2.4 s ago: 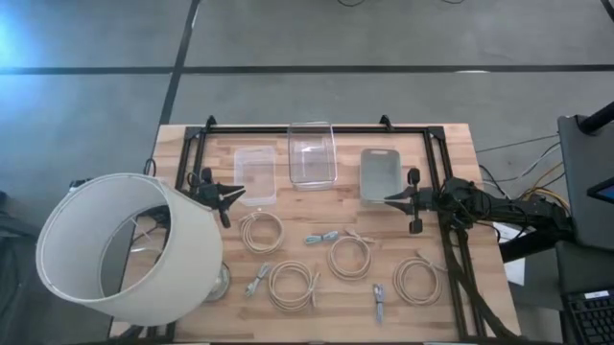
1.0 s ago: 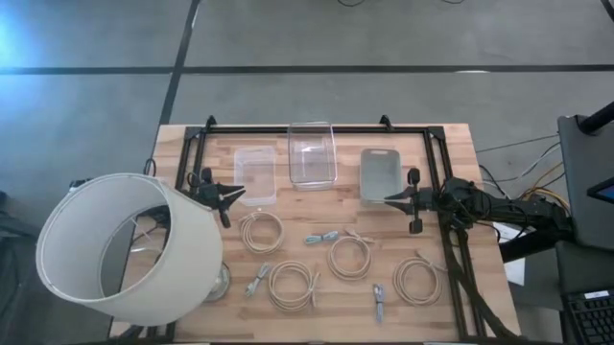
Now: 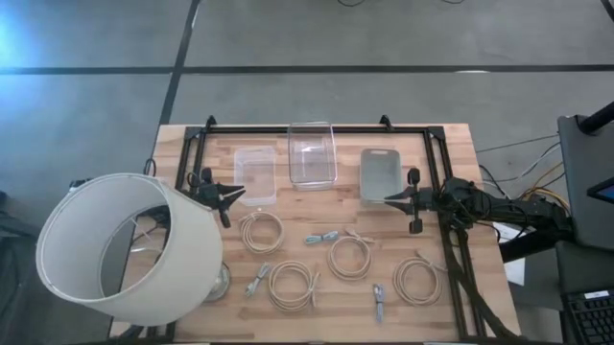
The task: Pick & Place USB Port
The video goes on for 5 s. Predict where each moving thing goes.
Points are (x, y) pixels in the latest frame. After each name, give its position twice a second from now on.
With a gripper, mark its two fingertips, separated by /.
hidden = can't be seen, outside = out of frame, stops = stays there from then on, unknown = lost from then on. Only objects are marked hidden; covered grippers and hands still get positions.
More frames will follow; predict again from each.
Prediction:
robot's left gripper: (243, 188)/(244, 191) (243, 188)/(244, 191) (243, 188)/(244, 190) (245, 189)/(246, 192) (246, 186)/(247, 190) (262, 192)/(264, 202) (277, 207)/(278, 216) (281, 214)/(281, 224) (280, 216)/(280, 225) (275, 216)/(274, 225) (275, 222)/(275, 222)
robot's right gripper: (384, 202)/(384, 200) (384, 202)/(384, 200) (384, 202)/(384, 200) (385, 200)/(385, 198) (393, 192)/(393, 187) (389, 198)/(389, 185) (389, 194)/(390, 181) (390, 192)/(392, 179) (392, 189)/(393, 175) (381, 190)/(382, 176) (378, 190)/(379, 176)

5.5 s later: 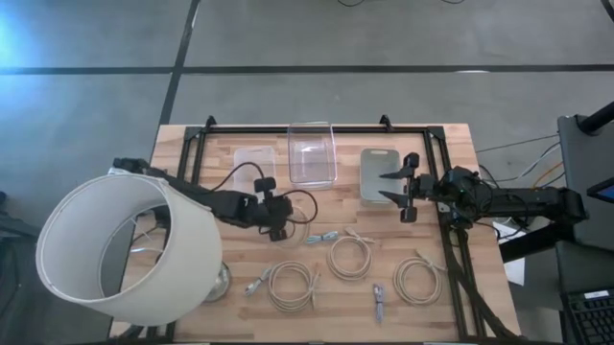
coiled beige cable: (287, 227) (288, 198) (277, 173) (264, 169) (256, 171) (254, 169) (253, 170) (252, 171) (252, 173) stops
robot's left gripper: (289, 203)/(289, 204) (283, 170)/(284, 171) (269, 151)/(270, 152) (246, 149)/(247, 150) (238, 151)/(239, 152) (245, 149)/(246, 150) (240, 153)/(241, 154) (239, 153)/(240, 154) (238, 153)/(240, 155) (238, 153)/(242, 157) (262, 157)/(266, 162)

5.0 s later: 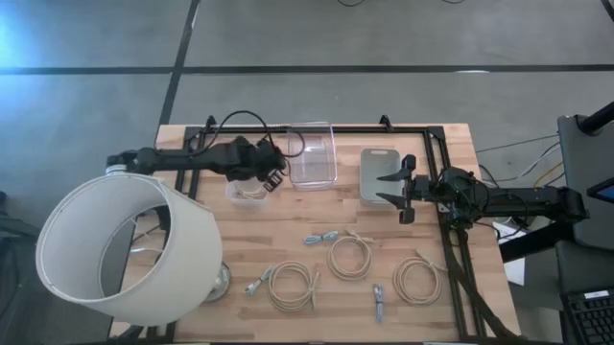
coiled beige cable: (293, 286) (293, 286) (293, 286) (293, 286) (293, 286) (294, 281) (298, 269) (300, 264) (299, 272) stops
lamp with white shade: (130, 249) (130, 249) (128, 253) (126, 258) (124, 262) (122, 263) (126, 257) (129, 253) (129, 253) (128, 254) (124, 260)
robot's left gripper: (262, 157)/(266, 162) (303, 205)/(304, 212) (303, 241)/(303, 248) (302, 257)/(302, 263) (300, 259)/(298, 270) (300, 259)/(299, 265) (304, 240)/(304, 240) (305, 237)/(305, 237) (304, 244)/(303, 250) (304, 242)/(302, 258) (304, 244)/(302, 256)

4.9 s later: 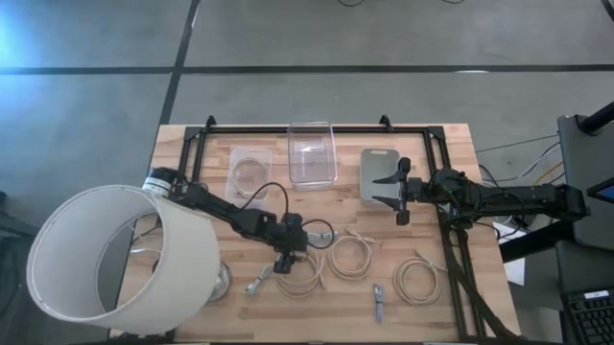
coiled beige cable: (299, 272) (299, 260) (306, 245) (294, 221) (281, 197) (270, 176) (260, 172) (249, 173) (247, 175) (253, 176) (254, 178)
lamp with white shade: (124, 260) (125, 259) (126, 256) (127, 253) (129, 251) stops
robot's left gripper: (304, 244)/(302, 258) (304, 245)/(304, 246) (312, 227)/(312, 230) (300, 198)/(300, 201) (288, 172)/(289, 174) (269, 155)/(270, 157) (248, 150)/(250, 152) (234, 153)/(235, 155) (233, 157)/(234, 159) (241, 161)/(243, 164) (239, 159)/(245, 168)

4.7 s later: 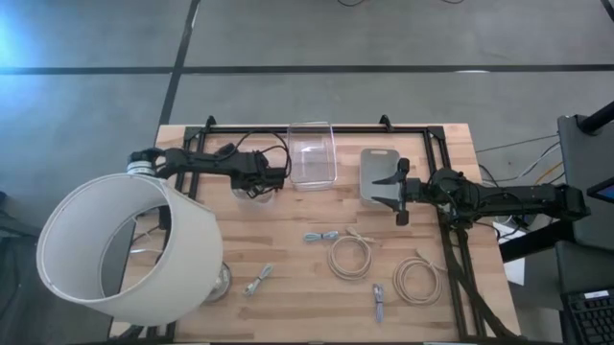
coiled beige cable: (350, 256) (350, 256) (350, 256) (350, 256) (350, 256) (352, 257) (356, 260) (358, 256) (339, 199) (319, 154) (309, 146)
robot's left gripper: (237, 162)/(241, 166) (247, 156)/(254, 167) (284, 169)/(290, 181) (312, 206)/(315, 219) (319, 222)/(320, 235) (318, 222)/(319, 235) (317, 223)/(318, 236) (317, 223)/(318, 236) (317, 232)/(317, 246) (316, 237)/(316, 251) (316, 240)/(315, 254)
robot's right gripper: (371, 196)/(371, 184) (371, 196)/(371, 184) (370, 197)/(370, 185) (363, 212)/(362, 201) (353, 237)/(350, 226) (349, 241)/(347, 230) (346, 239)/(346, 236) (352, 235)/(352, 235) (350, 174)/(350, 174) (323, 136)/(324, 135) (315, 130)/(315, 129)

